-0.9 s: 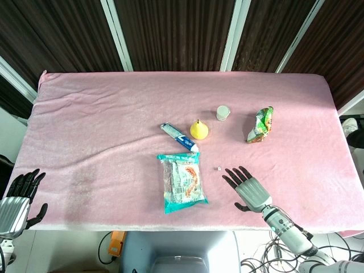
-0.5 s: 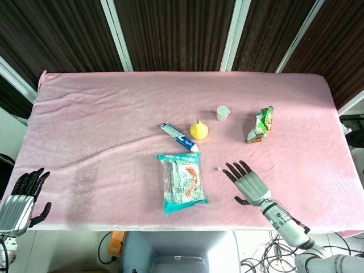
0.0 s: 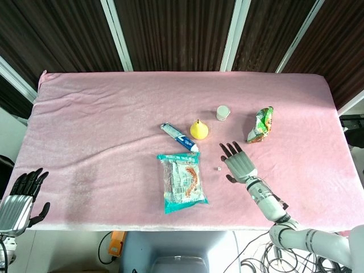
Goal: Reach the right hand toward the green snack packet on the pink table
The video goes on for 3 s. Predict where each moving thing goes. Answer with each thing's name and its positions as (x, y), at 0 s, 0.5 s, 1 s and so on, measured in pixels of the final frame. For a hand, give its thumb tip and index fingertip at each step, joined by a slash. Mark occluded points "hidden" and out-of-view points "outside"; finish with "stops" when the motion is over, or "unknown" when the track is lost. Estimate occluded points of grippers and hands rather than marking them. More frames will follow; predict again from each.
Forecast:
small white die: (219, 168) (219, 168) (219, 168) (219, 168) (216, 168) (236, 155) (241, 138)
left robot hand: (48, 203)/(48, 172) (46, 203)/(45, 172) (45, 203)/(43, 172) (44, 204)/(42, 172) (42, 203)/(40, 172) (46, 203)/(45, 173) (46, 203)/(45, 172)
right robot hand: (227, 176)/(222, 158) (224, 173)/(220, 158) (221, 173)/(218, 159) (219, 172)/(217, 161) (215, 171)/(213, 160) (235, 159)/(236, 152) (254, 164)/(254, 132)

